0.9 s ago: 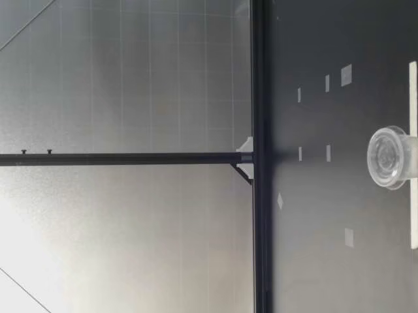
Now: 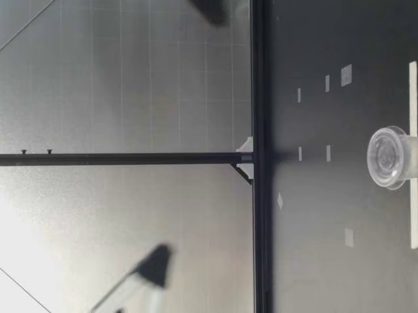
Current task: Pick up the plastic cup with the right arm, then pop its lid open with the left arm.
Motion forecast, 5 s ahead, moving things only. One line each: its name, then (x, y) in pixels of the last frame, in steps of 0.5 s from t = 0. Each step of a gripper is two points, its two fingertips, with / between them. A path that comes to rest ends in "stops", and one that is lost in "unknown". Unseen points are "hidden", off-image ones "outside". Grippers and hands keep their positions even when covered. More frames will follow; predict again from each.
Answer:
clear plastic cup: (396, 158) (396, 158) (396, 158) (397, 160) (397, 165) (398, 170) (399, 173) (336, 148) (175, 124) (198, 119) (225, 121)
clear plastic lid: (385, 157) (385, 157) (385, 157) (386, 159) (388, 165) (390, 174) (393, 181) (327, 155) (162, 127) (184, 121) (208, 122)
left gripper: (167, 246)/(162, 245) (307, 196)/(300, 193) (352, 187)/(345, 184) (380, 182)/(371, 179) (384, 183)/(376, 180) (392, 185)/(384, 182) (388, 186)/(380, 183) (253, 188)/(259, 187) (185, 162)/(254, 169) (124, 147)/(206, 147) (129, 150)/(211, 149)
right gripper: (222, 23)/(216, 23) (342, 73)/(330, 81) (390, 105)/(374, 107) (417, 132)/(400, 129) (417, 149)/(402, 143) (417, 161)/(406, 155) (417, 169)/(408, 164) (367, 145)/(345, 140) (206, 135)/(189, 129) (230, 131)/(211, 126) (257, 142)/(236, 134)

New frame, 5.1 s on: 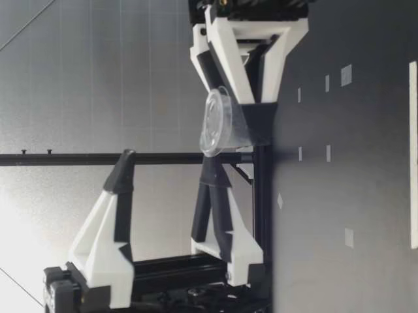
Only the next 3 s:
clear plastic cup: (230, 122) (221, 116) (211, 111) (194, 111) (187, 111) (189, 111) (191, 112)
left gripper: (130, 151)/(212, 150) (127, 166)/(181, 162) (135, 176)/(161, 169) (186, 164)/(182, 159) (206, 159)/(190, 155) stops
right gripper: (263, 144)/(240, 136) (252, 136)/(234, 128) (240, 129)/(226, 124) (220, 131)/(212, 130) (212, 132)/(206, 132) (214, 132)/(208, 132) (216, 132)/(210, 132)

